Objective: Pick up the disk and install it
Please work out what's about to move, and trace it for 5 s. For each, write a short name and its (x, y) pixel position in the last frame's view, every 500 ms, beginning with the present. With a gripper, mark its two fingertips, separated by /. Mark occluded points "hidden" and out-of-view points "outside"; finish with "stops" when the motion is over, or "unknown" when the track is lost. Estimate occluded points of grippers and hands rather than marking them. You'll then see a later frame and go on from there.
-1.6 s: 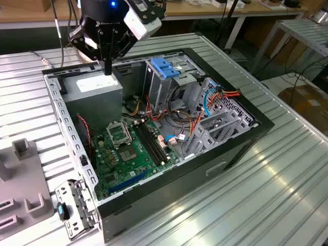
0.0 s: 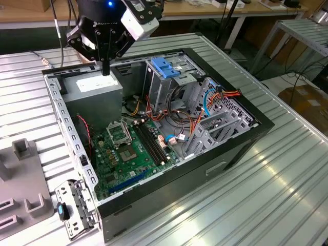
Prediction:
gripper: (106, 74)/(106, 74) (105, 74)/(105, 74) (103, 74)/(103, 74) (102, 75)/(102, 75) (101, 75)/(101, 75) (100, 75)/(100, 75) (99, 75)/(99, 75) (98, 75)/(98, 75) (97, 76)/(97, 76) stops

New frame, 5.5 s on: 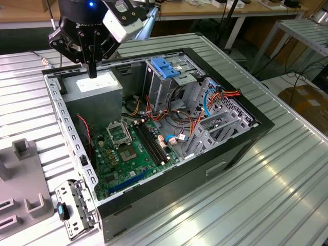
gripper: (93, 76)/(93, 76) (92, 77)/(91, 77) (90, 77)/(90, 77) (88, 77)/(88, 77) (87, 78)/(87, 78) (86, 78)/(85, 78) (85, 78)/(84, 78) (83, 79)/(83, 79) (82, 79)/(82, 79) (80, 79)/(80, 79) (79, 79)/(79, 79)

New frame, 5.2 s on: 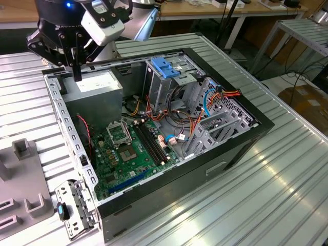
gripper: (78, 80)/(78, 80) (77, 80)/(77, 80) (76, 80)/(76, 80) (75, 80)/(74, 80) (73, 81)/(73, 81) (72, 81)/(72, 81) (71, 81)/(70, 81) (69, 82)/(69, 82) (68, 82)/(68, 82) (66, 82)/(66, 82) (65, 83)/(64, 83)

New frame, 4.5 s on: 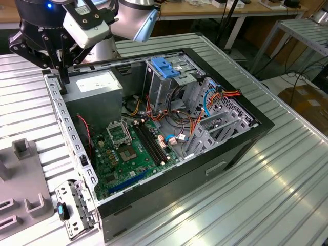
gripper: (66, 82)/(66, 82) (65, 83)/(64, 83) (63, 83)/(63, 83) (62, 83)/(62, 83) (60, 83)/(60, 84) (59, 84)/(59, 84) (58, 84)/(58, 84) (57, 84)/(57, 84) (56, 85)/(55, 85) (54, 85)/(54, 85) (52, 85)/(52, 85)

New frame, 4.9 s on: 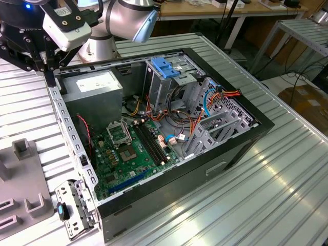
gripper: (53, 85)/(53, 85) (51, 85)/(51, 85) (50, 86)/(50, 86) (48, 86)/(47, 86) (44, 87)/(44, 87) (40, 88)/(40, 88) (37, 88)/(37, 88) (34, 89)/(34, 89) (32, 90)/(32, 90) (30, 90)/(30, 90) (27, 91)/(27, 91)

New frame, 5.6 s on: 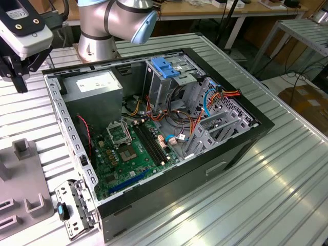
gripper: (24, 91)/(24, 91) (22, 92)/(22, 92) (20, 92)/(20, 92) (18, 93)/(18, 93) (16, 93)/(16, 93) (14, 94)/(14, 94) (11, 94)/(11, 94) (9, 95)/(9, 95) (7, 95)/(7, 95) (4, 96)/(4, 96) outside

